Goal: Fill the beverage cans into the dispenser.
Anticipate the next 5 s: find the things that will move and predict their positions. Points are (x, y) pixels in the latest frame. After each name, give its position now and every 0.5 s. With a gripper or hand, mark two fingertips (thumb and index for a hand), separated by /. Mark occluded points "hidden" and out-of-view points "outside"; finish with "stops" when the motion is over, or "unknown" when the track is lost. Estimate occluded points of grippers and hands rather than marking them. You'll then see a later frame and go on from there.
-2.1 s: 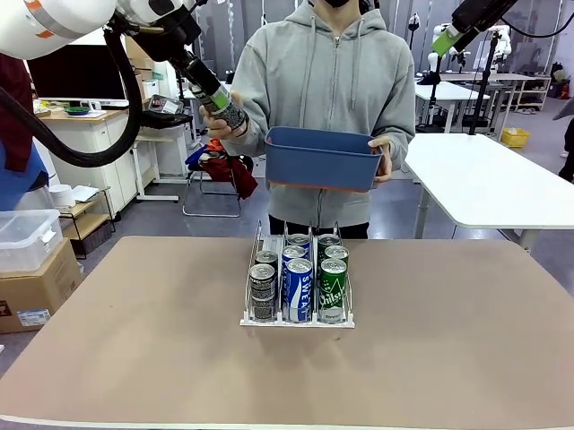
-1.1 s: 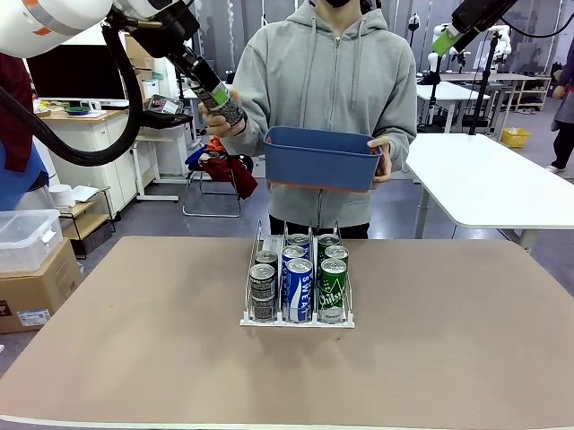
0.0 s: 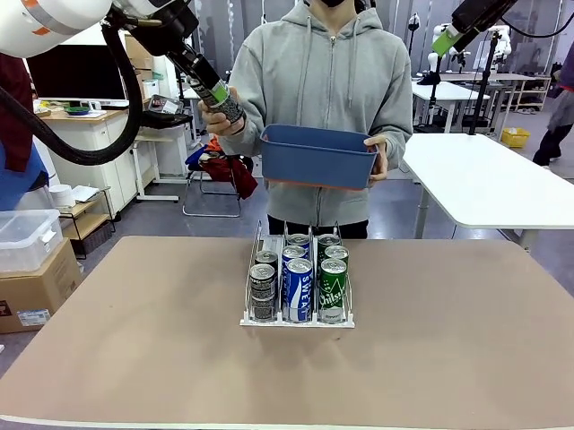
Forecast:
black beverage can: (218, 99) (218, 99) (218, 100) (221, 111) (228, 158) (229, 205) (230, 215) (236, 229) (241, 269) (251, 291) (255, 294)
hand on the left: (232, 89)/(207, 109) (225, 101)/(207, 123) (210, 148)/(217, 177) (259, 136)/(268, 172) (263, 143)/(269, 178) (267, 143)/(274, 177) stops
hand on the right: (364, 142)/(370, 177) (358, 140)/(364, 175) (355, 135)/(363, 171) (363, 135)/(369, 170) (364, 139)/(369, 174) (369, 139)/(372, 174) (374, 137)/(372, 174) stops
robot's left gripper: (223, 98)/(210, 88) (223, 98)/(210, 88) (223, 98)/(210, 89) (224, 105)/(212, 96) (240, 161)/(228, 152) (234, 215)/(227, 203) (235, 216)/(228, 203) (242, 225)/(235, 217) (249, 277)/(236, 259) (261, 297)/(247, 280) (263, 299)/(249, 282)

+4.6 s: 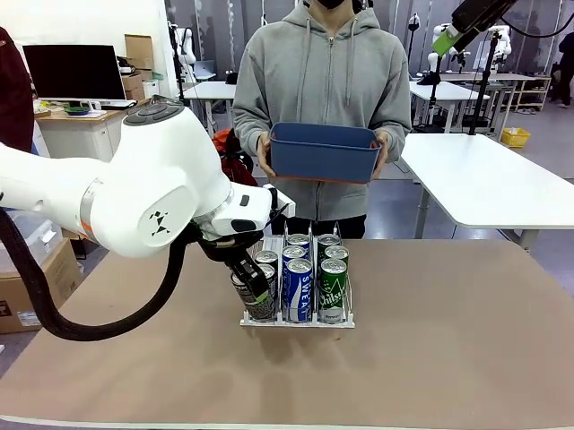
black beverage can: (254, 295) (256, 294) (256, 292) (255, 286) (255, 281) (257, 285) (258, 291) (260, 292) stops
black beverage can: (263, 292) (263, 292) (263, 289) (262, 284) (261, 276) stops
black beverage can: (266, 277) (266, 276) (266, 274) (267, 270) (268, 264) stops
robot's left gripper: (262, 297)/(248, 280) (263, 301)/(249, 284) (263, 296)/(250, 280) (264, 288)/(249, 274) (264, 280)/(248, 267) (265, 289)/(249, 276) (266, 296)/(251, 283) (267, 296)/(252, 283) (274, 291)/(249, 271) (272, 276)/(244, 256) (272, 277)/(244, 257)

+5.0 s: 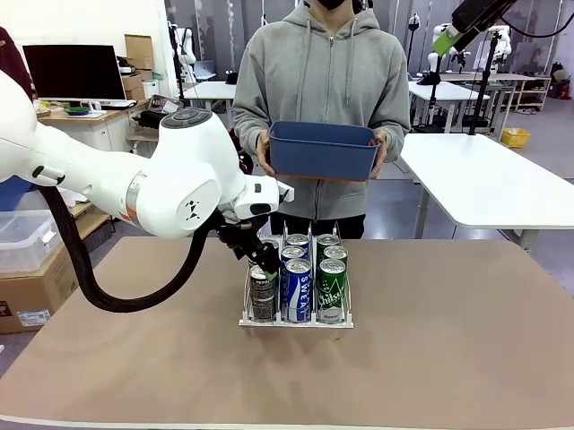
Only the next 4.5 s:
robot's left gripper: (272, 277)/(244, 257) (271, 278)/(244, 258) (247, 237)/(227, 219) (206, 159)/(195, 146) (206, 81)/(193, 76) (205, 54)/(191, 49) (207, 52)/(192, 48) stops

